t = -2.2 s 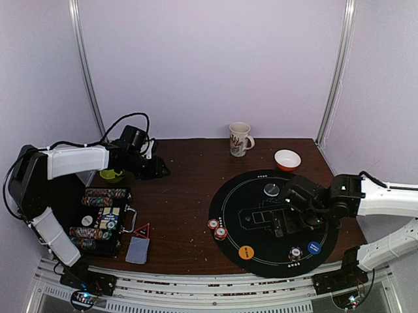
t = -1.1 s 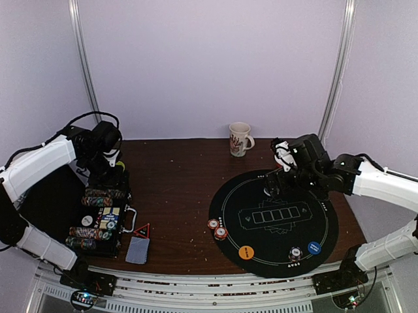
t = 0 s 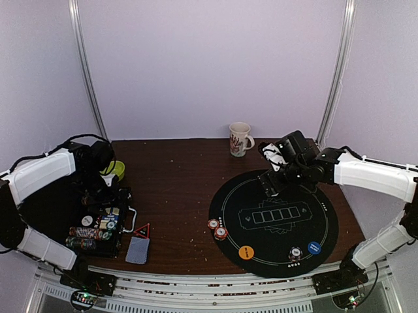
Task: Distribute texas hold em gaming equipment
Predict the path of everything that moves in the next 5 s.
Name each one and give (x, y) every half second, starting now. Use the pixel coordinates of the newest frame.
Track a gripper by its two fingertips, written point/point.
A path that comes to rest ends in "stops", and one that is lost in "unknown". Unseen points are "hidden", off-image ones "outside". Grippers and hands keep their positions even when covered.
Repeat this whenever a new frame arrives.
deck of blue-backed playing cards: (138, 250) (138, 250) (138, 250) (138, 250) (136, 251) (158, 228) (180, 207) (181, 206) (182, 204) (182, 202) (183, 195)
left gripper: (111, 209)/(103, 207) (123, 225)/(112, 222) (135, 242)/(120, 237) (147, 259)/(128, 251) (144, 259)/(127, 251) (161, 241)/(157, 226) (177, 224)/(185, 203) (179, 221)/(186, 201) (180, 219)/(187, 199) (181, 217)/(188, 197) (182, 214)/(184, 187)
right gripper: (268, 195)/(275, 194) (268, 195)/(275, 193) (267, 195)/(274, 193) (266, 195)/(274, 193) (266, 195)/(274, 193) (244, 179)/(249, 178) (215, 175)/(218, 173) (196, 189)/(199, 186) (184, 196)/(187, 191) (180, 199)/(183, 194) (180, 195)/(182, 190)

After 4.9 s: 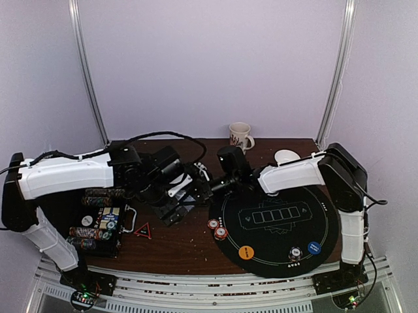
deck of blue-backed playing cards: (183, 200) (183, 184) stops
blue-backed playing card: hidden hidden hidden hidden hidden hidden hidden (186, 183) (188, 183) (191, 182) (195, 181)
left gripper: (184, 216)/(189, 194) (182, 209)/(177, 174) (187, 199)/(184, 172) (188, 197)/(185, 169) (189, 196)/(188, 169) (188, 198)/(189, 172) (185, 199)/(188, 174) stops
right gripper: (178, 202)/(180, 196) (184, 183)/(184, 180) (184, 182)/(184, 180) (184, 181)/(185, 178) (185, 181)/(186, 178) (186, 185)/(187, 182) (188, 185)/(188, 182) (190, 185)/(190, 182) (192, 183)/(193, 180) (195, 182)/(196, 179) (199, 179)/(200, 177)

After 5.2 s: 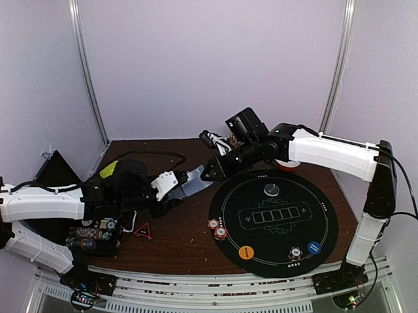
deck of blue-backed playing cards: (185, 185) (184, 185) (186, 181) (187, 177) (186, 177) (185, 178) (185, 179) (185, 180) stops
blue-backed playing card: (196, 181) (197, 175) (233, 170) (254, 176) (237, 193) (209, 201) (206, 204) stops
left gripper: (183, 201)/(187, 175) (183, 201)/(187, 175) (187, 196)/(190, 170) (188, 192)/(190, 165) (188, 192)/(188, 165) (187, 193)/(188, 167) (187, 194)/(187, 169) (186, 195)/(187, 170) (186, 196)/(187, 172) stops
right gripper: (201, 178)/(201, 176) (202, 172)/(202, 170) (237, 168)/(238, 166) (259, 175)/(259, 172) (241, 191)/(242, 189) (213, 200)/(214, 198) (212, 201)/(212, 196) (208, 182)/(208, 175) (195, 170)/(195, 167) (189, 179)/(190, 176) (192, 178)/(193, 176)

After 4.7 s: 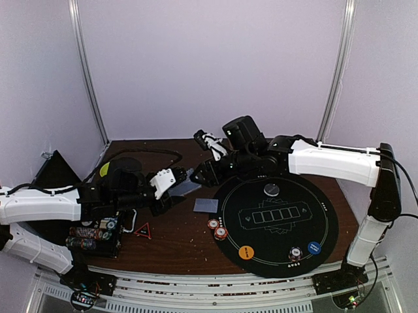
blue-backed playing card: hidden (185, 182) (185, 183) (186, 182) (189, 181) (190, 182) (190, 182) (192, 184) (193, 184) (195, 185) (197, 185)
right gripper: (190, 179)/(191, 176) (192, 178)/(193, 176) (185, 184)/(186, 180) (189, 181)/(190, 179) (192, 179)/(192, 176) (194, 179)/(194, 176) (192, 179)/(192, 176) (192, 179)/(192, 176) (194, 178)/(195, 175) (197, 179)/(198, 176) (200, 179)/(201, 177)

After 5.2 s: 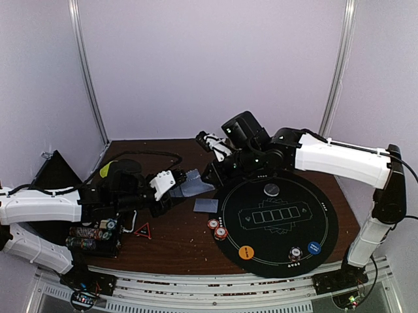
blue-backed playing card: (197, 185) (200, 186) (229, 157) (271, 185) (313, 214) (329, 226) (331, 228) (333, 231) stops
right gripper: (201, 179)/(202, 177) (204, 179)/(204, 176) (235, 148)/(236, 145) (276, 177)/(277, 175) (316, 208)/(318, 207) (321, 213)/(323, 211) (290, 193)/(291, 190) (259, 173)/(260, 170) (210, 166)/(210, 162) (189, 172)/(189, 169) (194, 173)/(195, 171)

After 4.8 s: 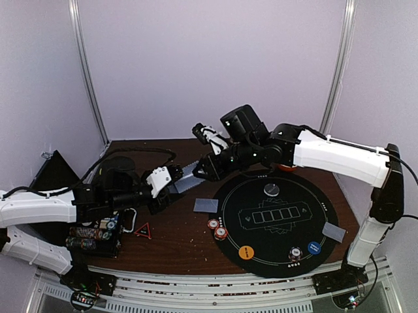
blue-backed playing card: (189, 176) (188, 176) (191, 170) (205, 156) (206, 180) (200, 202) (201, 202) (204, 204) stops
right gripper: (193, 174)/(193, 171) (196, 173)/(196, 170) (201, 166)/(201, 164) (215, 157)/(216, 154) (214, 180)/(215, 177) (208, 201)/(209, 198) (209, 202)/(210, 199) (213, 203)/(213, 198) (211, 163)/(211, 158) (189, 174)/(190, 169) (180, 185)/(182, 181)

